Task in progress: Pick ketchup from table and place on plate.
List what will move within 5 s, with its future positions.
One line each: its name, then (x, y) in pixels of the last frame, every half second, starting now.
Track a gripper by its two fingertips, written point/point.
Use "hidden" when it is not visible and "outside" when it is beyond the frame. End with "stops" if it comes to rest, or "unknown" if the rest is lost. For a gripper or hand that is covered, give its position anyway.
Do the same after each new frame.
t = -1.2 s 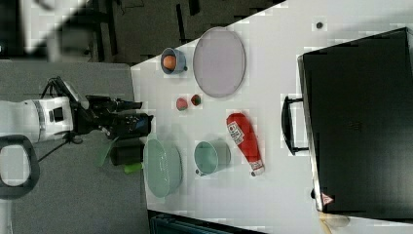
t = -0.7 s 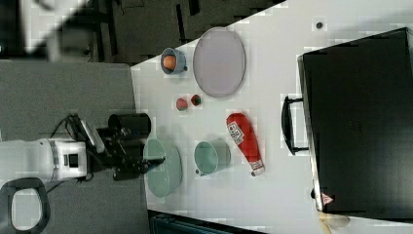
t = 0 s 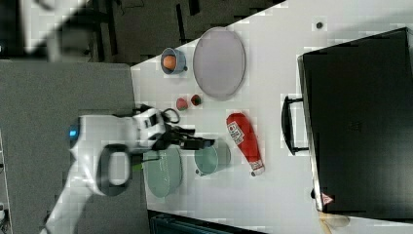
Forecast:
red ketchup bottle: (245, 140) (245, 140) (245, 140) (243, 138) (229, 125) (205, 103) (181, 82) (183, 71) (202, 67) (217, 64) (217, 64)
black robot gripper: (215, 142)/(196, 132) (233, 143)/(216, 135) (251, 144)/(236, 139) (258, 143)/(244, 140) (243, 131)/(230, 128) (218, 109)/(205, 105) (192, 87)/(180, 82) (194, 76)/(182, 72) (215, 73)/(202, 69) (226, 71)/(212, 67) (200, 71)/(184, 67)

